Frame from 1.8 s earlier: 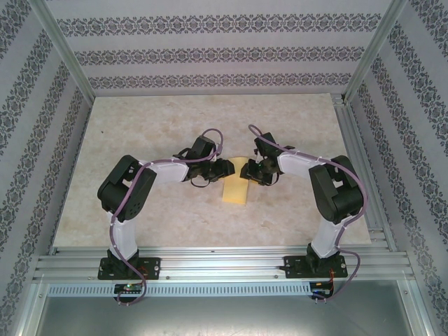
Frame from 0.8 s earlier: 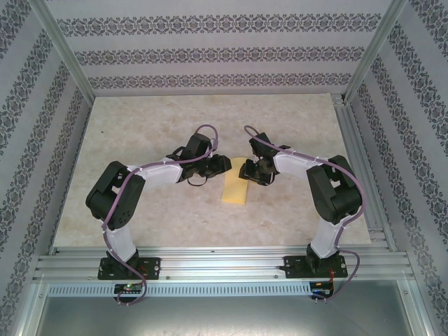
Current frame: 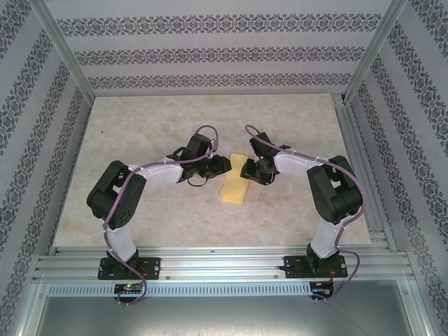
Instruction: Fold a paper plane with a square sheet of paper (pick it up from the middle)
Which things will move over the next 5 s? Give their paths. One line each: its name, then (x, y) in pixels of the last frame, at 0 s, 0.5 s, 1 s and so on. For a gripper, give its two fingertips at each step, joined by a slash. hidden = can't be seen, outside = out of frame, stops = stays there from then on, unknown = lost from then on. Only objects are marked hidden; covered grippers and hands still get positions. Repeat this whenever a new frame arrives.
robot's left gripper: (225, 171)/(231, 168) (226, 173)/(231, 171) (226, 174)/(231, 172) (228, 174)/(233, 172) (229, 178)/(233, 176) stops
robot's right gripper: (244, 177)/(252, 180) (243, 176)/(252, 179) (242, 178)/(251, 180) (242, 178)/(251, 180) (242, 178)/(251, 180) (242, 168)/(248, 170) (241, 177)/(242, 178) (240, 179)/(241, 180) (240, 178)/(242, 180) (242, 185)/(244, 186) (240, 185)/(242, 187)

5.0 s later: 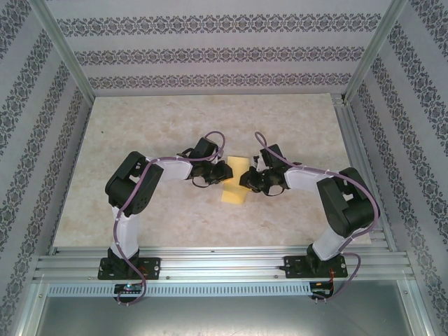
robot's right gripper: (240, 185)/(242, 186) (241, 191)/(243, 192) (239, 198)/(241, 199) (237, 195)/(240, 196) (239, 201)/(241, 202) (240, 203)/(242, 204) (248, 166)/(250, 167) (247, 175)/(249, 177) (246, 168)/(248, 170) (246, 169)/(248, 171) (247, 161)/(249, 163)

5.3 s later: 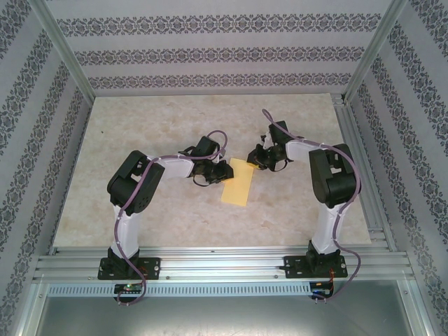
robot's left gripper: (230, 179)/(233, 178) (230, 179)/(233, 178) (230, 179)/(233, 178) (230, 179)/(233, 178) (230, 179)/(233, 178) (230, 179)/(233, 178) (230, 179)/(233, 178) (230, 179)/(233, 178) (230, 179)/(233, 178) (225, 175)/(233, 172) (204, 173)/(212, 170)
robot's right gripper: (247, 163)/(249, 164) (248, 160)/(250, 162) (249, 161)/(251, 163) (250, 156)/(253, 158) (249, 170)/(251, 172) (243, 181)/(245, 183) (242, 186)/(245, 188) (240, 199)/(244, 201) (240, 204)/(244, 206) (249, 174)/(259, 179) (243, 166)/(253, 170)

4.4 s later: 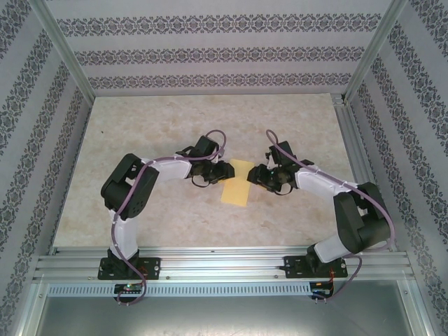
robot's left gripper: (227, 179)/(234, 177) (208, 173)/(216, 169) (198, 172)/(206, 168) (197, 173)/(205, 169) (195, 175)/(203, 171) (194, 175)/(202, 171) (177, 177)/(184, 172) (174, 178)/(181, 172) stops
robot's right gripper: (248, 181)/(257, 186) (245, 167)/(255, 171) (237, 168)/(249, 171) (239, 170)/(252, 172) (239, 171)/(252, 174) (230, 171)/(244, 173) (231, 190)/(240, 178) (229, 210)/(232, 195) (226, 216)/(227, 201) (227, 206)/(228, 197) (227, 197)/(227, 195)

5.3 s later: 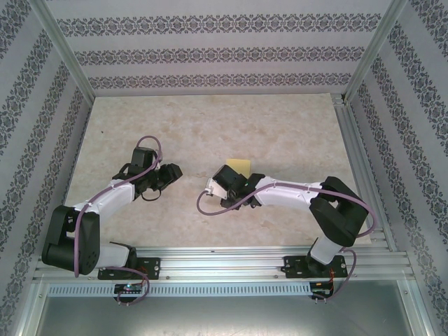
robot's left gripper: (174, 180)/(181, 174) (174, 180)/(181, 174) (174, 180)/(181, 174) (174, 180)/(181, 175) (176, 179)/(183, 173) (197, 173)/(205, 168) (214, 177)/(222, 172) (222, 183)/(229, 179) stops
robot's right gripper: (226, 201)/(229, 192) (228, 207)/(231, 196) (230, 200)/(230, 197) (229, 193)/(229, 193) (224, 194)/(224, 194) (225, 193)/(225, 193) (230, 191)/(230, 191) (232, 190)/(232, 190) (229, 190)/(232, 189) (228, 190)/(230, 190) (232, 187)/(232, 187)

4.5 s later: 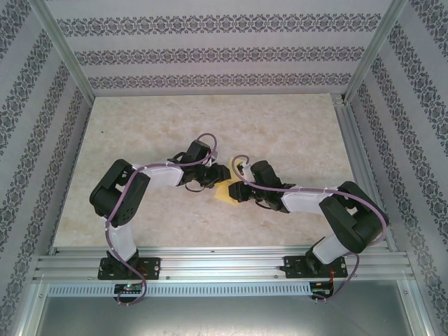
robot's right gripper: (228, 190)/(230, 190) (232, 187)/(232, 187) (236, 186)/(236, 186) (237, 185)/(237, 185) (238, 186)/(238, 186) (239, 184)/(239, 184) stops

